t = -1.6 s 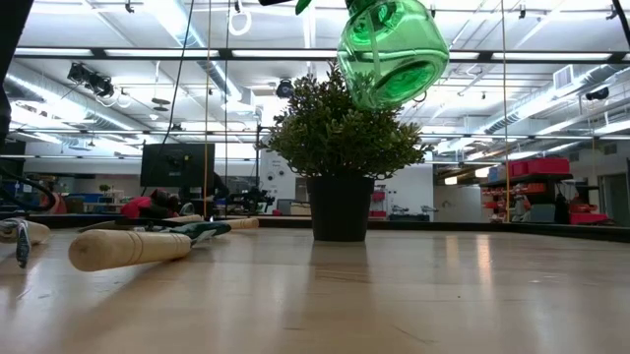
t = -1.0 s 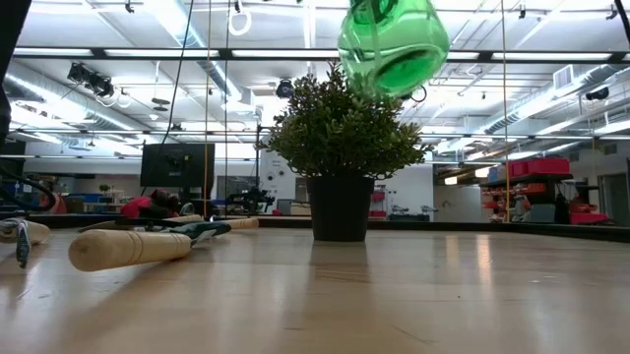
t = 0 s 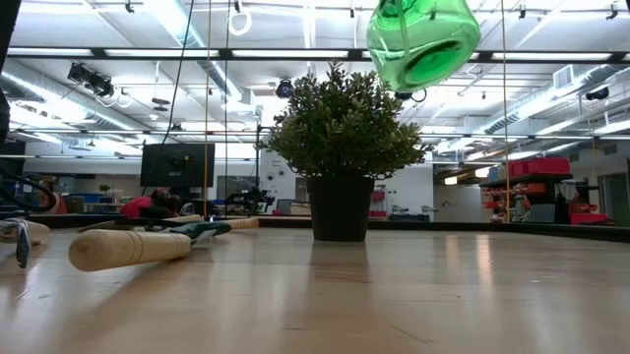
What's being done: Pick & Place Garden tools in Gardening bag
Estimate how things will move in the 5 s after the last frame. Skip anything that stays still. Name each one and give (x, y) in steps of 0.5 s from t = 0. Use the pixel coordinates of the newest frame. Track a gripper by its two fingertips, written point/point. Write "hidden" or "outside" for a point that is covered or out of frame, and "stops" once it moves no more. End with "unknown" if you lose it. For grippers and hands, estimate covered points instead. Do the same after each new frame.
green spray bottle: (420, 29) (449, 18) (477, 6) (489, 0) hidden hidden hidden hidden hidden hidden hidden

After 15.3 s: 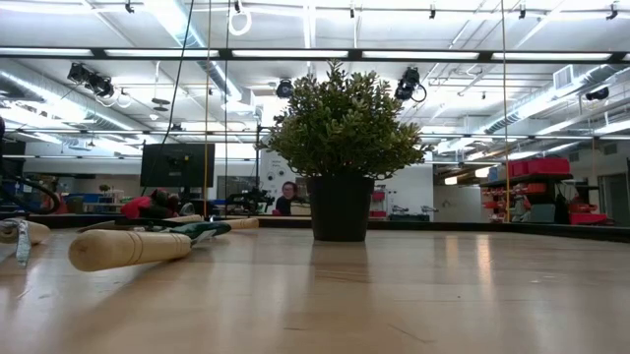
robot's left gripper: outside (98, 3)/(98, 3) (85, 41)/(83, 40) (75, 110)/(38, 100) (58, 156)/outside (44, 183)/outside (38, 186)/outside (46, 189)/outside (42, 227)/outside (56, 239)/outside (53, 236)/outside

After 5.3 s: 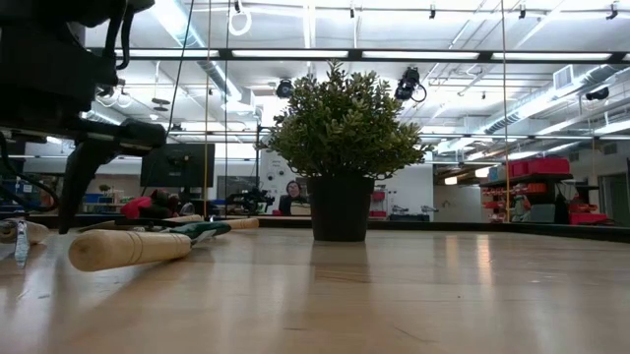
metal hand rake with wooden handle: (20, 236) (20, 236) (20, 236) (28, 233) (25, 199) (94, 81) hidden hidden hidden hidden hidden
robot's left gripper: (61, 231)/outside (57, 239)/outside (37, 247)/outside (23, 251)/outside (29, 219)/outside (89, 126)/(59, 121) outside outside outside outside outside

